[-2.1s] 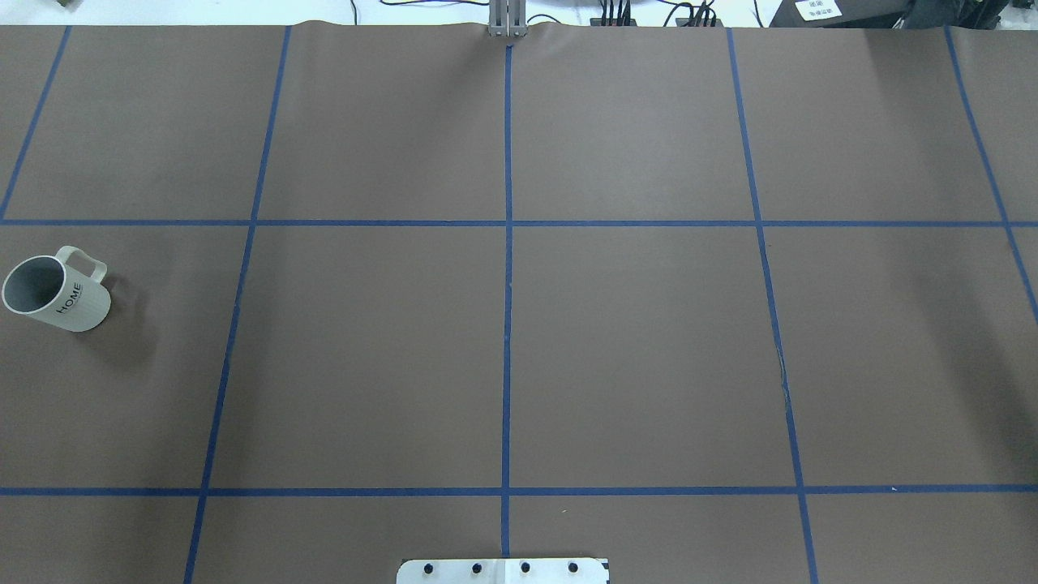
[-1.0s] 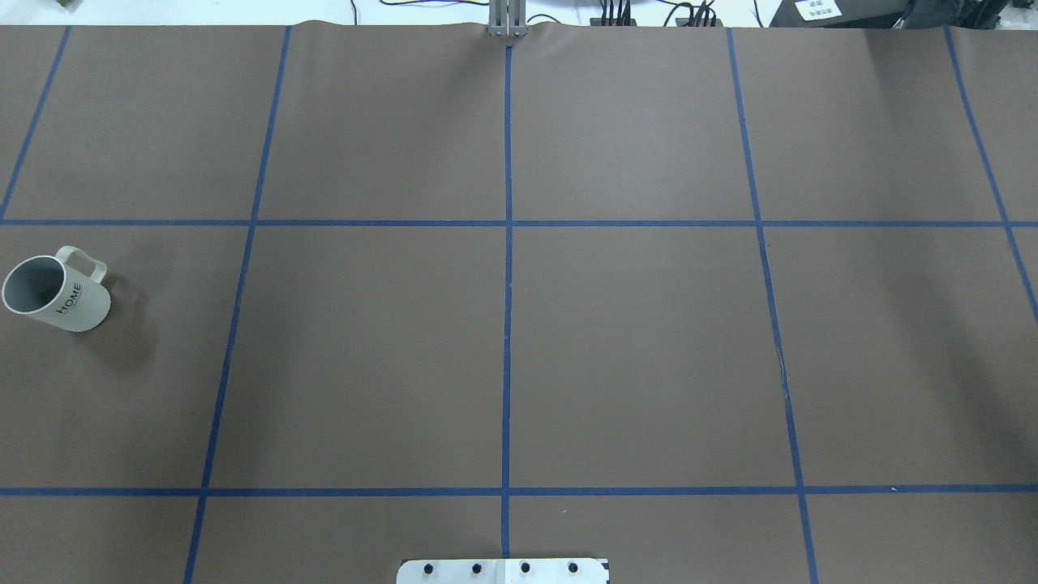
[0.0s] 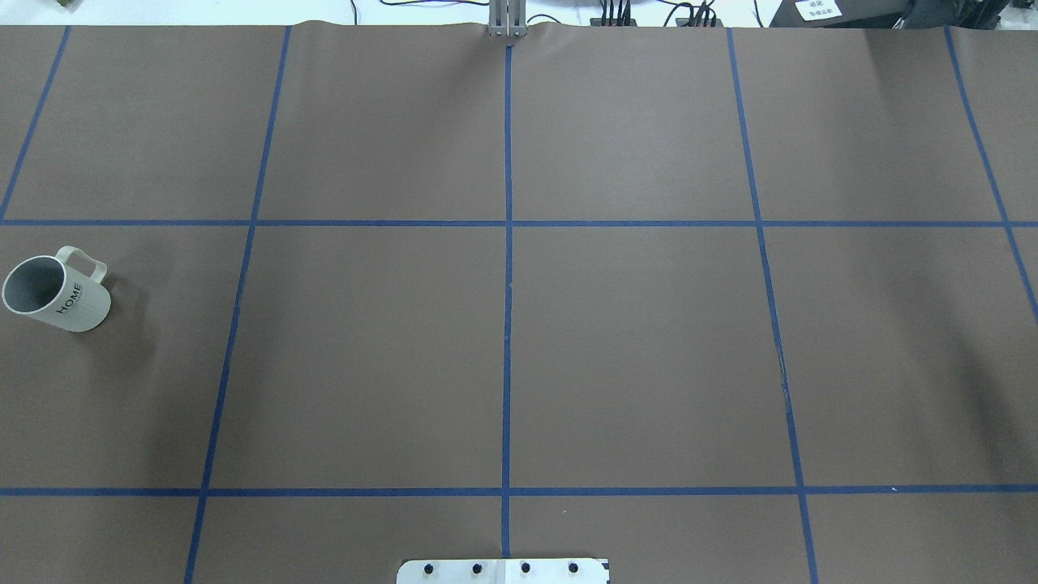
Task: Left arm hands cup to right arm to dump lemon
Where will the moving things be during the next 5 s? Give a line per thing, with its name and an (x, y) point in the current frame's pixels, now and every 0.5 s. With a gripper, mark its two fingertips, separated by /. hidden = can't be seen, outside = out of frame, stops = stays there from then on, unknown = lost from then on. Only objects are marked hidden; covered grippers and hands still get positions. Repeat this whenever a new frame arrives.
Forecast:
white HOME mug: (60, 292) (60, 292) (60, 292) (60, 292) (62, 290) (67, 282) (75, 247) (106, 195) (175, 135) (285, 81) (368, 78)
robot's left gripper: outside outside outside/(21, 273) outside/(33, 286) (13, 284)/(20, 285) (21, 273)/(23, 273) (26, 229)/(27, 230) (71, 174)/(73, 173) (143, 116)/(145, 115) (246, 91)/(247, 89) (344, 85)/(346, 84)
robot's right gripper: outside (985, 182)/outside (974, 184)/(1034, 163) (974, 184)/(1034, 163) (974, 184)/(1034, 163) (967, 175)/(1025, 151) (891, 136)/(941, 101) (787, 124)/(834, 83) (652, 129)/(700, 79) (546, 143)/(598, 93) (502, 139)/(557, 93)

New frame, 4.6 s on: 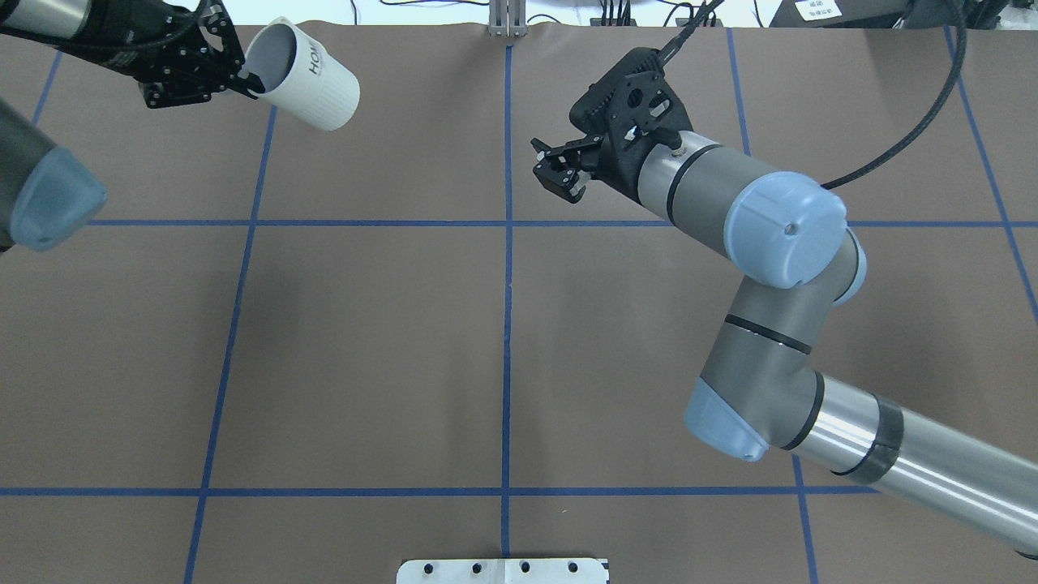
white HOME mug: (303, 76) (378, 79) (429, 86) (444, 91) (457, 93) (472, 95) (485, 96) (491, 97) (491, 98) (493, 100) (498, 104)
robot's left gripper: (260, 88)/(262, 87) (353, 88)/(355, 86) (386, 103)/(388, 101) (402, 109)/(404, 107) (424, 113)/(425, 111) (437, 117)/(438, 115) (444, 115)/(446, 112) (452, 118)/(454, 116) (451, 121)/(452, 119) (453, 124)/(454, 121) (461, 131)/(462, 128)
robot's right gripper: (536, 143)/(589, 94) (499, 138)/(553, 92) (475, 132)/(533, 85) stops

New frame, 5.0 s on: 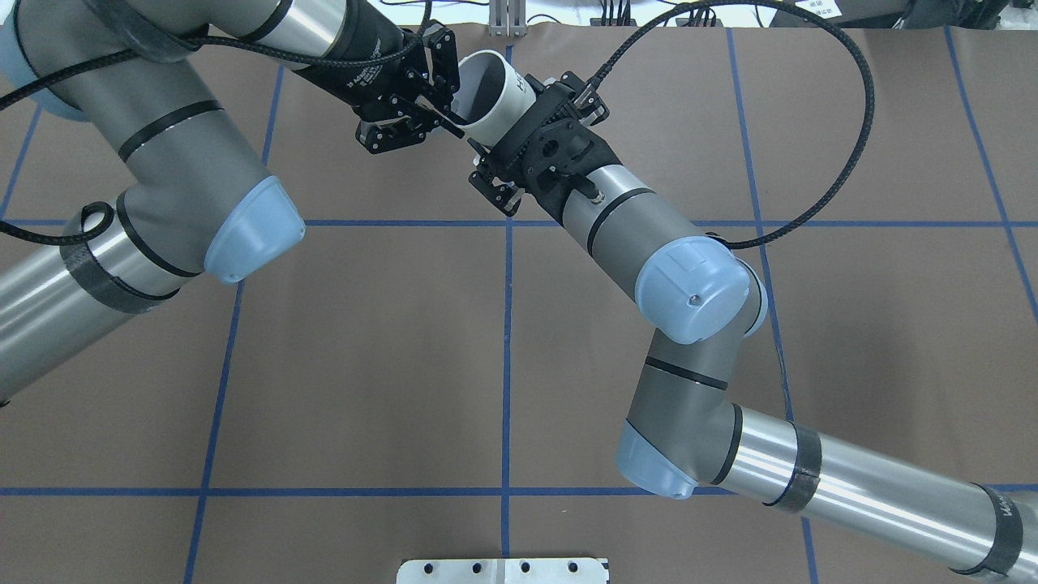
white HOME mug: (498, 104) (501, 108) (520, 103) (541, 97) (563, 91) (623, 73) (748, 50) (870, 116) (993, 182) hidden hidden
robot's left gripper: (461, 131)/(462, 128) (464, 134)/(466, 131) (451, 150)/(477, 116) (373, 143)/(427, 77) (264, 139)/(320, 87) (133, 137)/(194, 115) (45, 150)/(109, 150) (21, 156)/(87, 160) stops
robot's right gripper: (476, 139)/(527, 84) (474, 143)/(523, 90) (475, 148)/(523, 96) (479, 145)/(530, 97) (533, 122)/(589, 86) (606, 88)/(664, 61) (702, 75)/(762, 67) (862, 122)/(919, 119) (1012, 188)/outside outside outside

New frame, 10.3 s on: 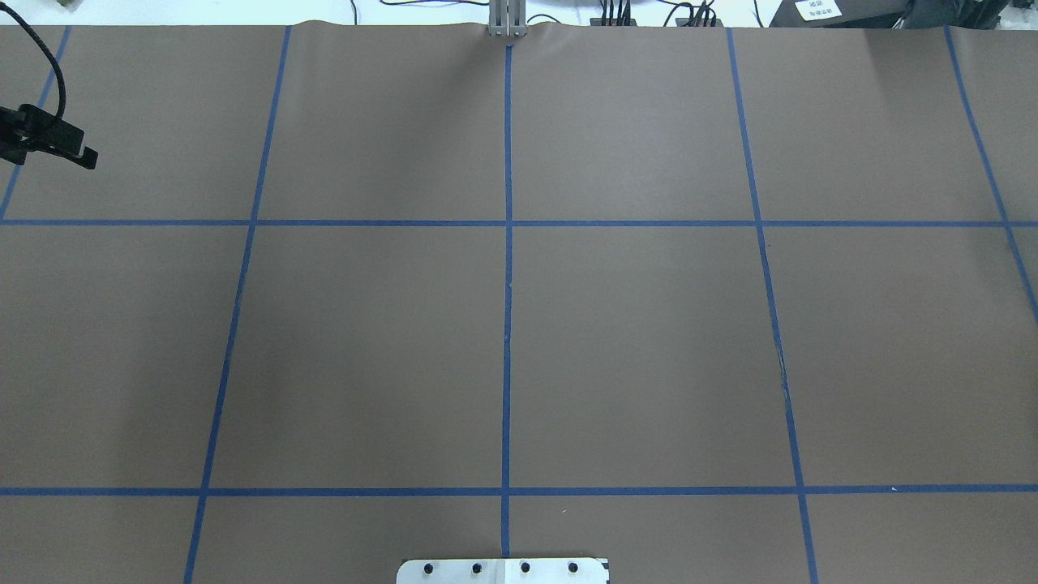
white HOME mug: hidden hidden hidden (994, 104) (892, 38) (750, 16) (662, 37) (582, 66) (547, 86) (534, 90) (528, 93)
robot's left gripper: (25, 157)/(91, 161) (24, 158)/(90, 163) (32, 148)/(97, 153) (54, 126)/(118, 133) (99, 114)/(163, 118) (211, 120)/(276, 106) (275, 104)/(341, 87) (321, 101)/(388, 75) (363, 106)/(431, 66) (403, 95)/(471, 46) (436, 99)/(486, 64)
robot's right gripper: outside outside outside (965, 116)/(1017, 83) (847, 54)/(898, 20) (713, 34)/outside (608, 73)/(659, 27) (550, 99)/(601, 53) (524, 115)/(577, 72) (509, 119)/(563, 75) (500, 117)/(555, 74)

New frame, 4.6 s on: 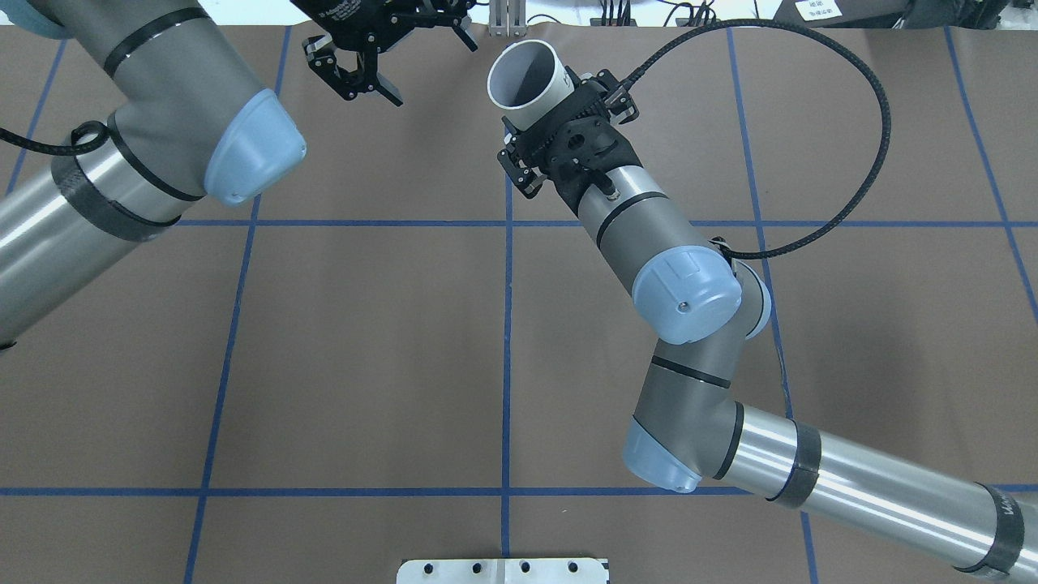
white HOME mug: (532, 91) (527, 94) (523, 97) (518, 100) (516, 104) (516, 105) (519, 105) (519, 104) (517, 101) (515, 99) (510, 95)
robot's left gripper: (406, 95)/(472, 46) (440, 101)/(490, 67) (461, 110)/(501, 83) (470, 112)/(500, 92) (472, 113)/(499, 95) (473, 113)/(495, 99) (471, 114)/(491, 101) (475, 113)/(485, 106) (477, 111)/(481, 109) (473, 109)/(477, 107) (461, 95)/(464, 93)
robot's right gripper: (508, 119)/(562, 75) (499, 117)/(554, 73) (496, 117)/(553, 76) (490, 125)/(548, 85) (487, 130)/(546, 89) (489, 132)/(547, 91) (490, 131)/(548, 90) (489, 131)/(547, 90) (490, 130)/(557, 83) (505, 140)/(575, 93) (513, 169)/(584, 123)

